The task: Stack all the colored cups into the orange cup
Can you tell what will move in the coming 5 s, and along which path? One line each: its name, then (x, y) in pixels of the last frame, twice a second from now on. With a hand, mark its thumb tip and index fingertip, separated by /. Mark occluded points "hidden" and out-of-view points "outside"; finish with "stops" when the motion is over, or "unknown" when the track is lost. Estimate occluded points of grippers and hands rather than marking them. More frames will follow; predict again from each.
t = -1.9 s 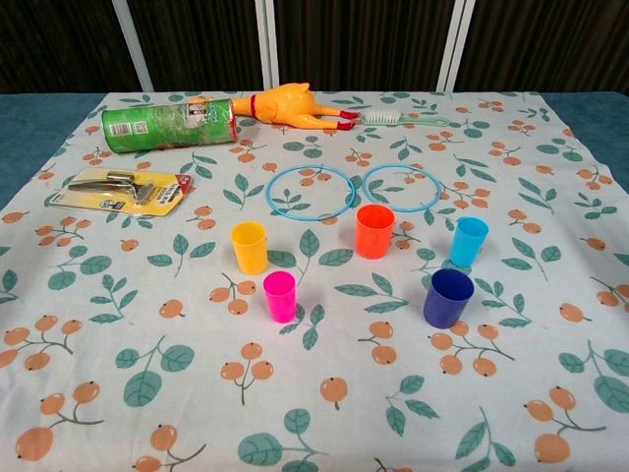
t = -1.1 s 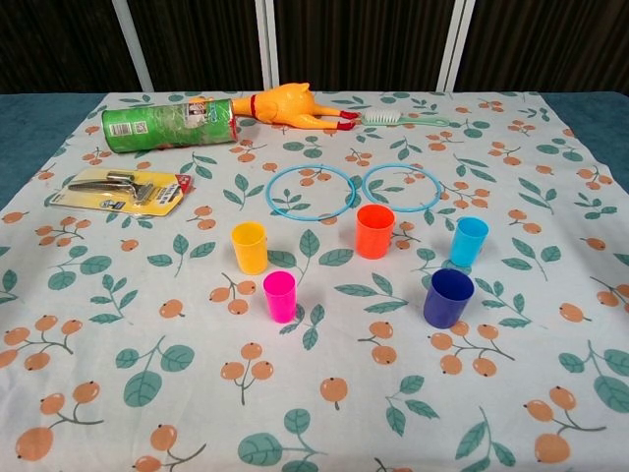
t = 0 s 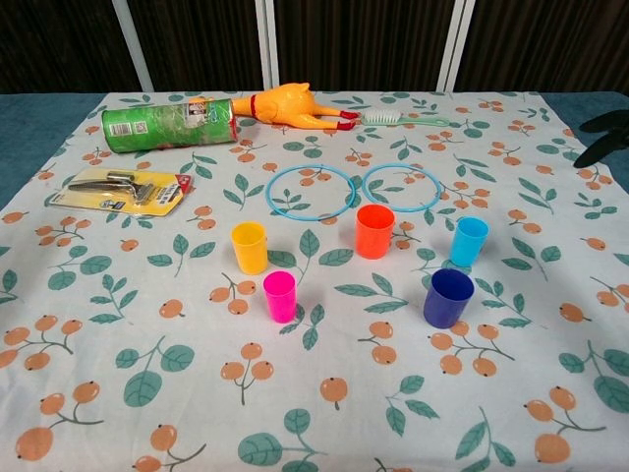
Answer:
dark blue cup: (448, 298) (448, 298) (448, 298) (448, 298) (448, 298) (449, 298) (449, 290) (439, 244) (398, 183) (374, 199) (375, 219)
right robot hand: (627, 246)/(576, 165) (545, 272)/(481, 200) (484, 300)/(430, 242) (469, 302)/(424, 253) (463, 305)/(424, 264) (466, 308)/(435, 273) (466, 299)/(439, 266) (456, 252)/(430, 218) (412, 186)/(389, 155) (388, 202)/(367, 174) (402, 200)/(368, 144)

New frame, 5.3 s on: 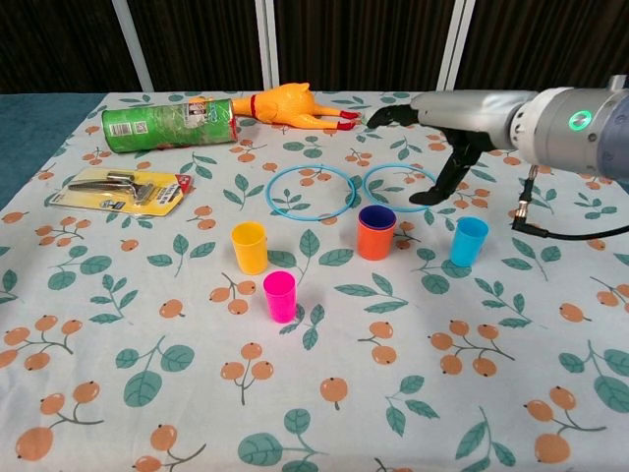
yellow cup: (251, 248) (251, 248) (251, 248) (251, 248) (251, 248) (251, 248) (251, 248) (249, 248) (270, 215) (328, 182) (385, 187)
left robot hand: outside outside outside outside (193, 238)/(248, 173) (228, 261)/(268, 212) (237, 259)/(264, 224) (242, 258)/(262, 233) (265, 225)/(284, 202) (324, 192)/(343, 165) (383, 197)/(401, 170)
right robot hand: (411, 200)/(370, 126) (580, 122)/(555, 12) outside outside outside outside outside outside outside outside outside

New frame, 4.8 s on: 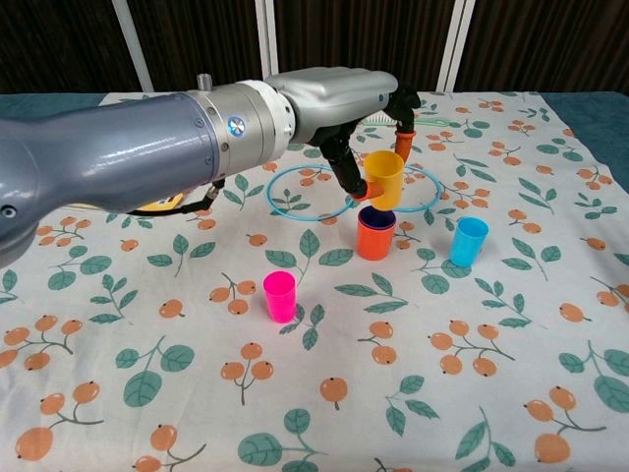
yellow cup: (384, 180) (387, 197) (378, 200) (372, 210) (376, 229) stops
left robot hand: (381, 190)/(400, 163) (386, 207)/(403, 180) (375, 210)/(393, 185) (351, 199)/(377, 160) (311, 163)/(358, 88) (192, 88)/(224, 8) (110, 84)/(128, 0) (100, 96)/(128, 14) (93, 101)/(126, 23) stops
right robot hand: outside outside outside outside outside (623, 237)/(580, 139) (523, 246)/(486, 178) (501, 248)/(478, 206) (486, 248)/(471, 218) (473, 244)/(458, 217) (466, 242)/(453, 217)

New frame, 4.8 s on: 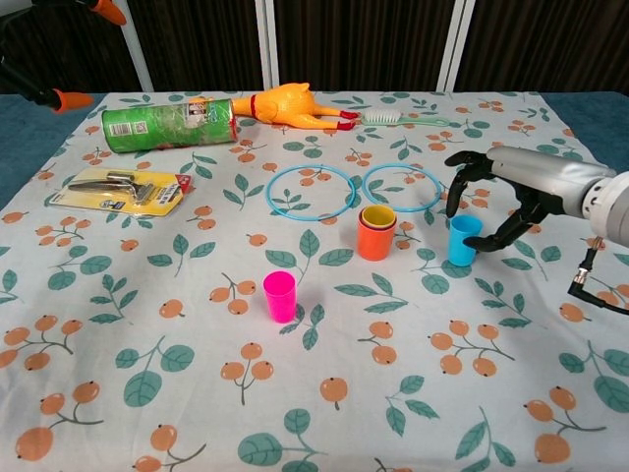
light blue cup: (464, 240) (465, 236) (457, 213) (428, 191) (401, 187) (391, 192) (380, 210) (375, 228) stops
left robot hand: (91, 100)/(124, 24) (92, 101)/(125, 25) (92, 101)/(126, 23) (94, 99)/(126, 20) (93, 95)/(125, 16) (90, 94)/(122, 15) (92, 99)/(125, 21) (101, 112)/(137, 36) (134, 153)/(180, 83) (161, 206)/(222, 134) (188, 258)/(257, 187)
right robot hand: (464, 241)/(449, 215) (466, 238)/(454, 214) (458, 213)/(446, 190) (430, 190)/(418, 166) (402, 186)/(391, 163) (391, 190)/(380, 167) (392, 202)/(372, 168) (399, 208)/(366, 133) (540, 148)/(514, 53) outside outside

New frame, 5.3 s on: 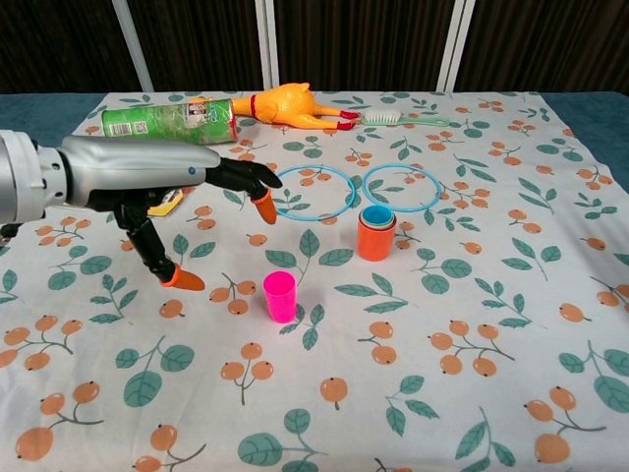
pink cup: (281, 296) (281, 296) (281, 296) (281, 296) (282, 295) (299, 254) (329, 193) (364, 176) (376, 184) (377, 195) (376, 227)
left robot hand: (202, 287)/(272, 222) (232, 308)/(287, 258) (252, 306)/(293, 269) (263, 305)/(295, 277) (270, 301)/(294, 281) (289, 258)/(311, 239) (319, 197)/(339, 175) (356, 178)/(372, 156) (369, 184)/(385, 164) (371, 197)/(386, 176) (352, 214)/(398, 142)

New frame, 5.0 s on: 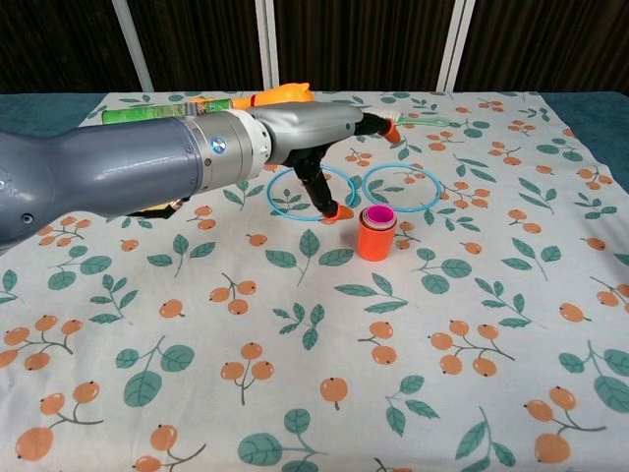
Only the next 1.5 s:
left robot hand: (352, 214)/(398, 142) (278, 141)/(332, 34) (26, 121)/(47, 1) outside

